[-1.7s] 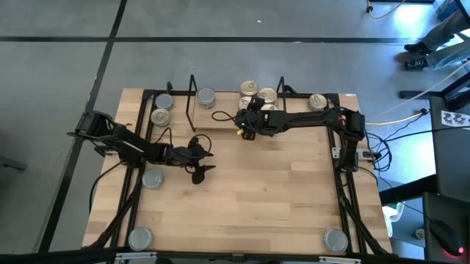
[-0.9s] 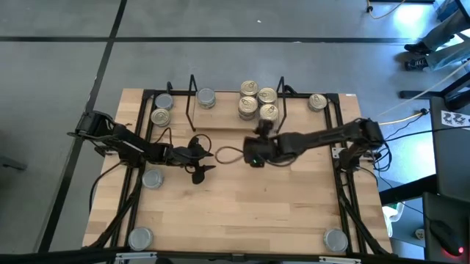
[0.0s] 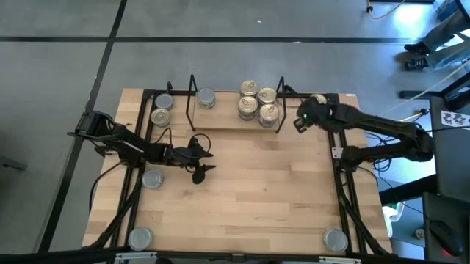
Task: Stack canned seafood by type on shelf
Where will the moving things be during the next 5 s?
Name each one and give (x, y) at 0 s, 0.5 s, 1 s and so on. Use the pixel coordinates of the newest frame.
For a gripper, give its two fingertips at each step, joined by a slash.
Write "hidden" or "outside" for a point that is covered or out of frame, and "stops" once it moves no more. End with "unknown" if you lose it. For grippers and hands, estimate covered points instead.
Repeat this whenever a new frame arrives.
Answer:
gold pull-tab can: (317, 103) (317, 103) (317, 103) (317, 103) hidden hidden hidden hidden hidden (318, 131) (319, 136)
robot's right gripper: (306, 113)/(313, 109) (312, 105)/(319, 102) (315, 100)/(316, 100) (315, 103)/(315, 103) (314, 107)/(314, 107) (316, 117)/(316, 117) (319, 129)/(320, 129) (325, 136)/(325, 136) (325, 129)/(325, 129) (318, 127)/(318, 127) (318, 136)/(319, 136)

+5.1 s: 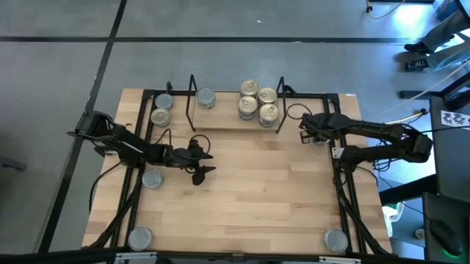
gold pull-tab can: (319, 137) hidden hidden (255, 165) (244, 167) stops
robot's left gripper: (214, 158)/(216, 168) (214, 158)/(216, 168) (214, 158)/(216, 168) (215, 169)/(216, 180) (234, 169)/(235, 181) (244, 164)/(244, 175) (247, 162)/(246, 173) (246, 160)/(246, 172) (246, 160)/(245, 172) (244, 158)/(244, 169) (243, 156)/(244, 166)
robot's right gripper: (318, 138)/(319, 138) (312, 150)/(312, 150) (280, 161)/(280, 161) (254, 167)/(254, 167) (246, 171)/(246, 170) (259, 172)/(259, 172) (256, 177)/(256, 175) (246, 179)/(248, 160) (246, 181)/(248, 163) (249, 184)/(249, 166) (251, 181)/(249, 164)

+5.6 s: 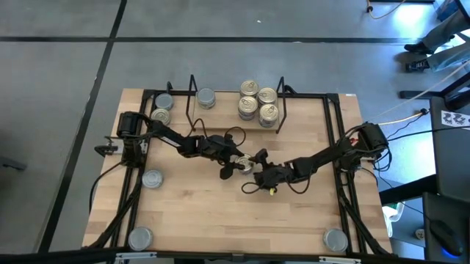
gold pull-tab can: (245, 164) (245, 164) (245, 161) (245, 159) (237, 149) (218, 124) (220, 120) (222, 116) (223, 111) (224, 104) (224, 102)
robot's left gripper: (243, 156)/(244, 166) (243, 155)/(244, 166) (244, 154)/(245, 164) (227, 147)/(229, 158) (212, 149)/(215, 160) stops
robot's right gripper: (253, 173)/(249, 159) (248, 169)/(244, 157) (247, 167)/(246, 160) (247, 167)/(247, 158) (238, 156)/(239, 147) (220, 130)/(221, 122) (224, 118)/(225, 110) (222, 124)/(224, 112) (222, 123)/(223, 112) (226, 111)/(229, 99) (219, 116)/(221, 104)

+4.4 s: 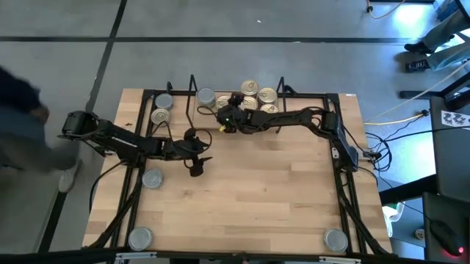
robot's left gripper: (210, 146)/(213, 157) (210, 146)/(213, 157) (210, 146)/(213, 157) (210, 146)/(213, 157) (210, 146)/(212, 157) (183, 135)/(188, 145) (162, 119)/(168, 124) (163, 117)/(164, 118) (168, 117)/(168, 117) (160, 111)/(160, 111) (158, 115)/(158, 115)
robot's right gripper: (226, 112)/(229, 100) (219, 117)/(222, 105) (224, 107)/(228, 96) (220, 121)/(224, 108) (237, 171)/(237, 157) (247, 182)/(247, 168) stops

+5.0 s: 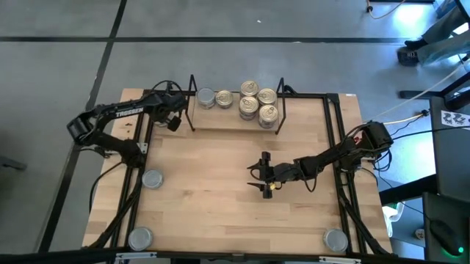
gold pull-tab can: (160, 118) (160, 118) (160, 118) (160, 118) (160, 118) hidden hidden hidden hidden (189, 144) (203, 153)
robot's left gripper: (158, 115)/(158, 115) (161, 116)/(161, 116) (159, 114)/(160, 114) (159, 114)/(159, 114) (162, 116)/(162, 116) (162, 123)/(162, 123) (159, 118)/(159, 118) (157, 119)/(157, 119) (162, 127)/(162, 127) (181, 142)/(181, 143) (196, 155)/(196, 156)

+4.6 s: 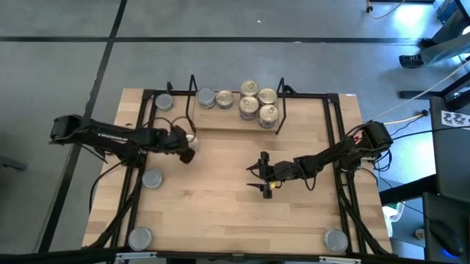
gold pull-tab can: (189, 144) (207, 155) (224, 166) (231, 171) (232, 167) (232, 162) (232, 163) (233, 162) (232, 162) (235, 165) (236, 164)
robot's left gripper: (185, 146)/(185, 146) (201, 158)/(201, 158) (223, 172)/(223, 172) (232, 165)/(233, 168) (233, 164)/(234, 170) (233, 159)/(233, 164) (232, 156)/(233, 165) (232, 154)/(233, 163) (227, 147)/(229, 156) (232, 152)/(233, 161) (232, 153)/(234, 160)

